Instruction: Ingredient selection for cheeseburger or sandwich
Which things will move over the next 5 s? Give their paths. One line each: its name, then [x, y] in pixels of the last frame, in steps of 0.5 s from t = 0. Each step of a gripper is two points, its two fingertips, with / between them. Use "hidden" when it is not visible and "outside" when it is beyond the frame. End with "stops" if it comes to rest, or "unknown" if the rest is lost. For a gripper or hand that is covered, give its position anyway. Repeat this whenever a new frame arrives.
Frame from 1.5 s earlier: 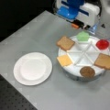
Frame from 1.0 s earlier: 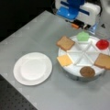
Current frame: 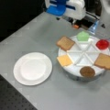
gripper: [59, 20]/[72, 24] [55, 22]/[66, 24] [55, 27]/[64, 28] [57, 32]/[64, 31] [59, 36]/[65, 33] [59, 38]/[66, 34] [59, 40]/[65, 34] [57, 42]/[62, 35] [58, 43]/[62, 36] [59, 44]/[63, 37] [59, 44]/[63, 37]

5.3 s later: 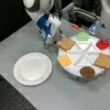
toy bread slice: [66, 43] [66, 43] [66, 43] [65, 41] [64, 37] [59, 32] [52, 31] [47, 34] [43, 40] [40, 48] [38, 57]
gripper: [60, 45]/[63, 38] [60, 43]/[62, 39] [61, 42]/[61, 41] [61, 41]/[61, 40] [59, 36]/[60, 35] [54, 31]/[55, 29] [47, 28]/[48, 27] [42, 29]/[43, 29] [38, 36]/[40, 35] [35, 45]/[37, 45] [34, 53]/[36, 54]

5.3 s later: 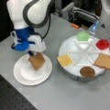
toy bread slice: [37, 61] [33, 64] [32, 66] [32, 67] [32, 68] stops
gripper: [33, 57]/[35, 57] [29, 60]/[31, 60] [29, 62]/[30, 62] [29, 62]/[31, 62] [28, 61]/[32, 62] [25, 60]/[34, 62] [26, 54]/[36, 56] [33, 47]/[44, 50] [47, 42]/[59, 46] [63, 38]/[74, 45] [71, 42]/[84, 49]

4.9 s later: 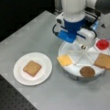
toy bread slice: [104, 62] [104, 62] [104, 62] [104, 62] [104, 62] [104, 62] [104, 62] [104, 62] [105, 61] [105, 60] [105, 59]
yellow cheese slice: [65, 60] [65, 60] [65, 60] [65, 60] [65, 60] [65, 60] [65, 60] [65, 60] [65, 61] [66, 63] [66, 63]
brown burger patty: [87, 72] [87, 72] [87, 72] [87, 72] [87, 72] [87, 72] [87, 72] [87, 72] [89, 72] [91, 72] [91, 72]
gripper: [70, 41]/[82, 48] [76, 45]/[89, 52] [77, 46]/[90, 53] [77, 47]/[90, 54] [77, 48]/[90, 54] [76, 49]/[89, 56] [76, 50]/[89, 56] [76, 51]/[89, 57] [76, 52]/[90, 57] [75, 53]/[89, 56] [74, 53]/[89, 56]

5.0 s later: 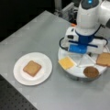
toy bread slice: [105, 59] [106, 57] [106, 54] [106, 50] [104, 46] [103, 45] stops
green lettuce leaf: hidden hidden hidden [69, 41] [67, 43] [66, 44] stops
yellow cheese slice: [66, 63] [68, 65] [71, 67] [76, 70] [82, 71] [83, 71] stops
brown burger patty: [91, 72] [94, 71] [98, 70] [103, 67] [105, 63] [106, 62] stops
gripper: [74, 53]/[89, 56] [74, 54]/[89, 55] [75, 55]/[90, 55] [75, 56]/[89, 53] [77, 58]/[89, 52] [77, 58]/[89, 52] [77, 58]/[89, 52] [77, 57]/[90, 52] [79, 56]/[92, 52] [80, 51]/[95, 47] [79, 49]/[93, 45]

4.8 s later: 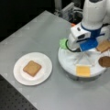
gripper: [80, 50]/[94, 46] [77, 45]/[92, 42] [76, 40]/[92, 42] [73, 35]/[88, 41] [70, 32]/[84, 39] [66, 28]/[78, 33] [63, 28]/[75, 31] [61, 30]/[72, 30] [62, 34]/[71, 32] [62, 38]/[70, 35] [60, 40]/[68, 35]

